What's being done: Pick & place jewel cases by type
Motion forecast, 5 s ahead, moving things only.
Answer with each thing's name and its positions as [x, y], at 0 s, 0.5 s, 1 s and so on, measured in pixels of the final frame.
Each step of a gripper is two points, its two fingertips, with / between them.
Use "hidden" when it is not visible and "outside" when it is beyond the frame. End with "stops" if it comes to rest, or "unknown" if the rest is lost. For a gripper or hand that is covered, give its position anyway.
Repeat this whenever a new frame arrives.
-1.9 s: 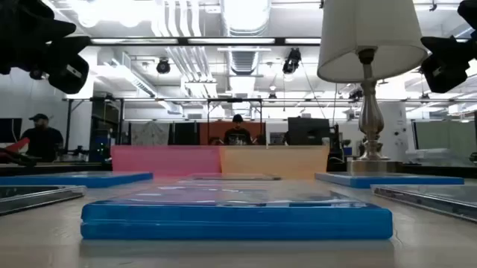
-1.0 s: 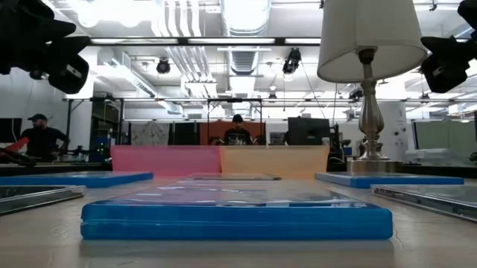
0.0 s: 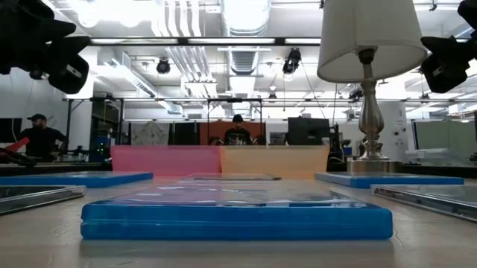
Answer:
robot's right gripper: [459, 10]/[423, 41] [459, 10]/[423, 41] [459, 10]/[423, 41] [458, 10]/[423, 41] [443, 1]/[414, 34] outside/[401, 29] outside/[398, 12] outside outside outside outside

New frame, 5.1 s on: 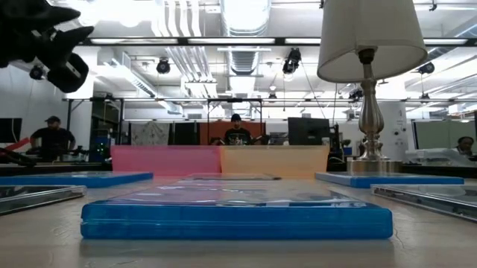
robot's left gripper: [90, 38]/[81, 27] [91, 27]/[85, 14] [89, 12]/outside outside outside outside outside outside outside outside [149, 36]/[157, 24]

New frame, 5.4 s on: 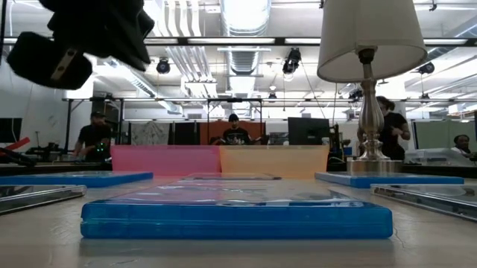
robot's left gripper: [145, 63]/[147, 60] [134, 112]/[134, 112] [122, 171]/[122, 171] [135, 205]/[135, 205] [137, 200]/[137, 200] [128, 185]/[128, 185] [139, 165]/[139, 165] [148, 174]/[148, 174] [139, 185]/[139, 185] [139, 201]/[139, 201] [146, 201]/[146, 201]
robot's right gripper: outside outside/[306, 17] outside/[306, 14] outside/[314, 15] outside/[327, 25] outside/[326, 27] outside/[338, 45] outside/[345, 45] [298, 4]/[342, 56] [290, 46]/[346, 97] [281, 62]/[344, 118]

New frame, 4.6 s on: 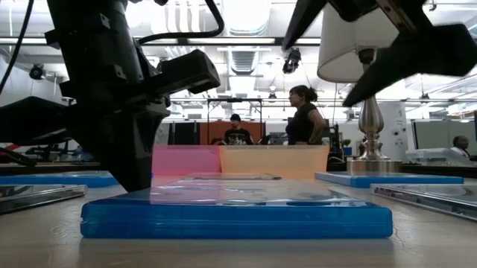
blue translucent disc case: [237, 211] [241, 211] [243, 211] [250, 211] [253, 211] [256, 211] [259, 211] [260, 203] [260, 182] [259, 160] [258, 146]
robot's left gripper: [139, 201]/[139, 201] [146, 201]/[146, 201] [138, 208]/[138, 208] [142, 207]/[142, 207] [145, 206]/[145, 206] [148, 205]/[148, 205] [148, 205]/[148, 205] [149, 206]/[149, 206] [146, 209]/[146, 209] [155, 207]/[155, 207] [146, 209]/[146, 209]
robot's right gripper: [289, 55]/[347, 107] [279, 60]/[342, 117] [286, 64]/[350, 123] [290, 81]/[357, 138] [281, 132]/[359, 190] [267, 150]/[337, 194] [273, 159]/[341, 199] [255, 142]/[322, 191] [239, 72]/[299, 133] [227, 60]/[287, 123] [251, 87]/[291, 126]

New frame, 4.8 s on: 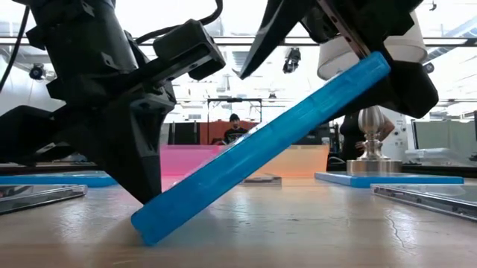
blue translucent disc case: [259, 147] [256, 145] [252, 143] [265, 137] [289, 122] [291, 76] [279, 6] [286, 2] hidden hidden hidden
robot's left gripper: [147, 209]/[147, 209] [147, 210]/[147, 210] [147, 210]/[147, 210] [123, 198]/[124, 198] [135, 148]/[153, 138] [155, 74]/[165, 57] [144, 21]/outside [135, 30]/[138, 11] [105, 76]/[105, 62] [102, 82]/[102, 67] [106, 81]/[106, 67]
robot's right gripper: [246, 83]/[295, 129] [259, 94]/[287, 121] [268, 103]/[282, 116] [279, 100]/[286, 106] [288, 84]/[294, 90] [288, 43]/[291, 46] outside outside outside outside outside

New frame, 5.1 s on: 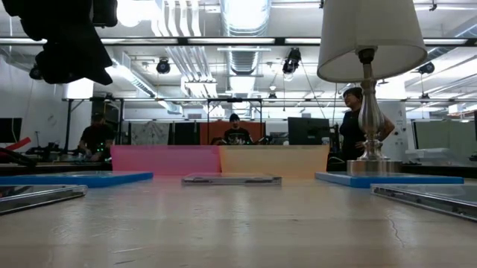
blue translucent disc case: hidden hidden hidden hidden hidden hidden hidden [247, 4] [234, 18] [213, 42] [187, 63]
robot's left gripper: [107, 81]/[108, 67] [111, 80]/[112, 66] [116, 84]/[119, 71] [122, 87]/[125, 73] [128, 86]/[132, 72] [128, 85]/[132, 71] [127, 83]/[131, 68] [125, 83]/[128, 67] [126, 82]/[128, 67] [123, 73]/[122, 57] [120, 53]/[117, 34]
robot's right gripper: outside outside outside outside outside outside outside outside outside [213, 25]/[215, 26] [192, 37]/[195, 38]

